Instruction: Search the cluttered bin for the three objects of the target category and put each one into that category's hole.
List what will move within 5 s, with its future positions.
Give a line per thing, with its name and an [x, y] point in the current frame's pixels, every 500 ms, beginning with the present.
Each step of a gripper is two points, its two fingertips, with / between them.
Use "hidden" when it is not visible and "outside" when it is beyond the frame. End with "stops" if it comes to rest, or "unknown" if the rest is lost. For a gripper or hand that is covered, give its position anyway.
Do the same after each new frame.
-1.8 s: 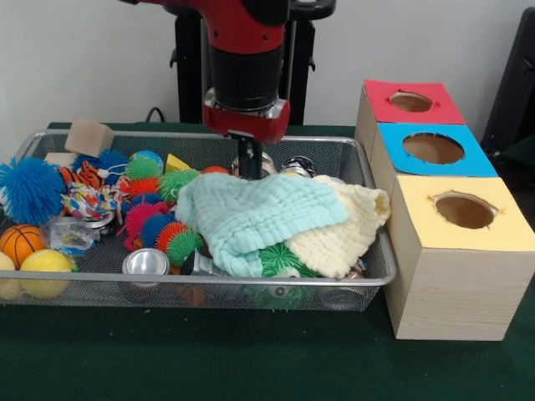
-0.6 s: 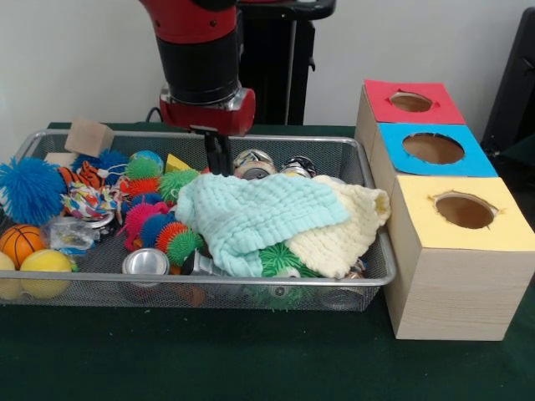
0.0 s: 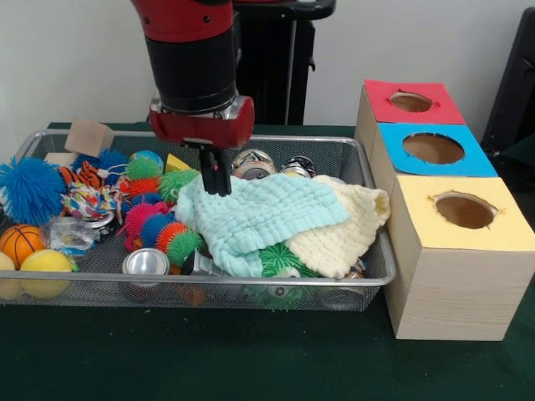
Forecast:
gripper: [212, 199]/[212, 199] [214, 246]/[214, 246] [183, 283]/[183, 283] [174, 257]/[174, 257] [155, 209]/[155, 209] [137, 234]/[137, 234] [128, 251]/[128, 251] [125, 251]/[125, 251] [131, 251]/[131, 251] [102, 247]/[102, 247] [69, 241]/[69, 241]

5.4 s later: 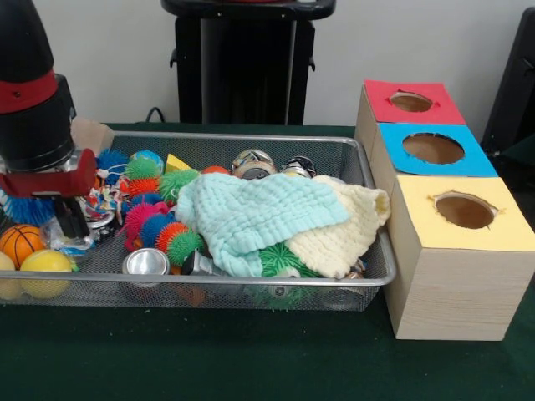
gripper: [75, 239]/[75, 239] [102, 237]/[102, 237] [108, 234]/[105, 235] [116, 231]/[86, 235] [127, 235]/[98, 240] [134, 236]/[105, 241] [124, 226]/[94, 231] [118, 224]/[87, 228] [122, 226]/[91, 230] [117, 223]/[87, 227] [106, 214]/[76, 218]

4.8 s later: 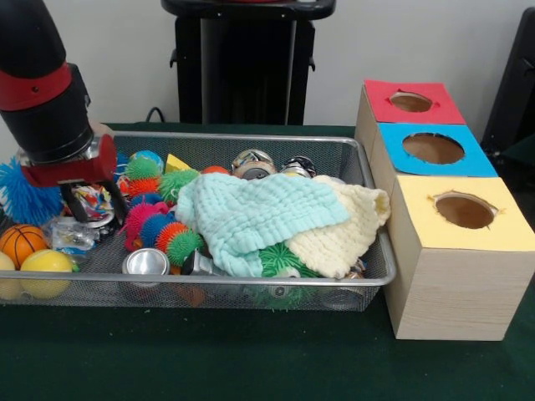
crushed clear plastic bottle: [69, 236] [69, 236] [69, 237] [70, 238] [79, 244] [98, 254] [104, 256] [105, 256] [111, 255] stops
yellow tennis ball: [46, 274] [46, 274] [46, 274] [46, 274] [45, 275] [44, 276] [46, 276] [51, 275] [58, 274] stops
crushed can with silver end: [145, 274] [145, 274] [145, 274] [145, 274] [145, 274] [145, 274] [145, 274] [145, 274] [160, 275] [167, 274] [167, 273]
multicolored spiky caterpillar toy: [162, 232] [162, 232] [162, 232] [162, 232] [162, 232] [162, 232] [162, 232] [162, 232] [170, 230] stops
gripper: [113, 220]/[83, 224] [103, 213]/[73, 217] [89, 220]/[57, 224] [73, 239]/[42, 242] [69, 256]/[37, 261] [68, 255]/[36, 261] [69, 253]/[37, 261] [80, 251]/[47, 259] [131, 257]/[98, 266] [150, 253]/[117, 263] [150, 252]/[117, 260]

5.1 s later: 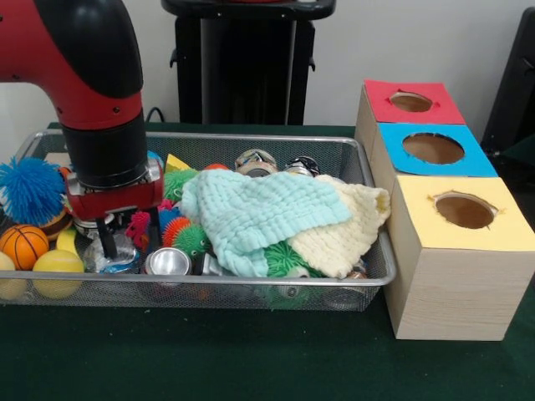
crushed clear plastic bottle: [112, 255] [111, 255] [110, 254] [107, 254] [100, 255] [96, 256] [96, 256] [96, 256] [99, 257] stops
yellow tennis ball: [59, 274] [59, 274] [57, 274] [54, 274] [50, 274] [44, 273] stops
crushed can with silver end: [166, 273] [157, 275] stops
gripper: [147, 252]/[114, 260] [145, 244]/[113, 251] [142, 242]/[111, 249] [137, 243]/[106, 250] [123, 247]/[91, 253] [89, 250]/[89, 250] [88, 250]/[88, 250] [90, 249]/[90, 249] [105, 246]/[74, 251] [103, 246]/[70, 250] [109, 251]/[77, 256]

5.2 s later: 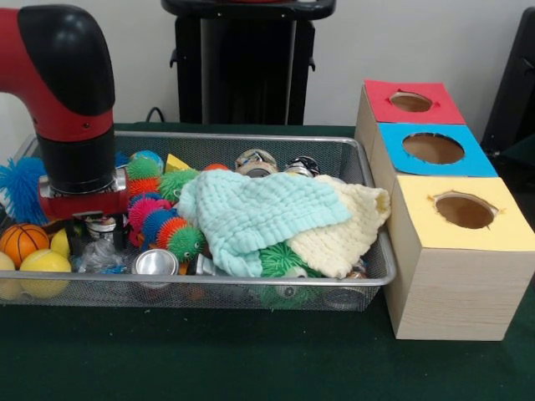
crushed clear plastic bottle: [101, 261] [105, 264] [105, 266] [102, 276] [102, 277] [102, 277] [102, 277] [104, 269] [115, 235] [135, 194] [162, 171]
gripper: [110, 253]/[78, 258] [116, 256]/[84, 261] [116, 257]/[84, 263] [112, 271]/[80, 275] [112, 271]/[79, 275] [111, 271]/[81, 275] [110, 271]/[82, 274] [111, 265]/[83, 269] [128, 220]/[99, 223] [145, 181]/[116, 182] [172, 160]/[143, 161]

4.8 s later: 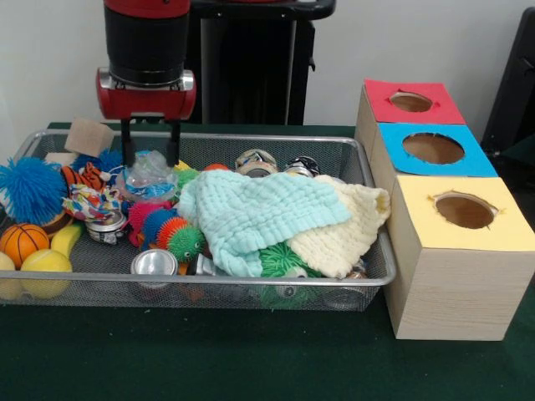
crushed clear plastic bottle: [148, 177] [183, 162] [217, 148] [255, 132] [303, 121] [338, 118] [351, 117] [361, 125] [383, 119] [412, 118] [419, 128]
gripper: [158, 167]/[129, 168] [196, 151]/[168, 152] [227, 137]/[202, 137] [263, 119]/[238, 119] [315, 110]/[291, 108] [349, 107]/[326, 104] [362, 106]/[339, 104] [371, 112]/[348, 110] [390, 114]/[367, 111] [418, 110]/[395, 108] [431, 111]/[409, 108]

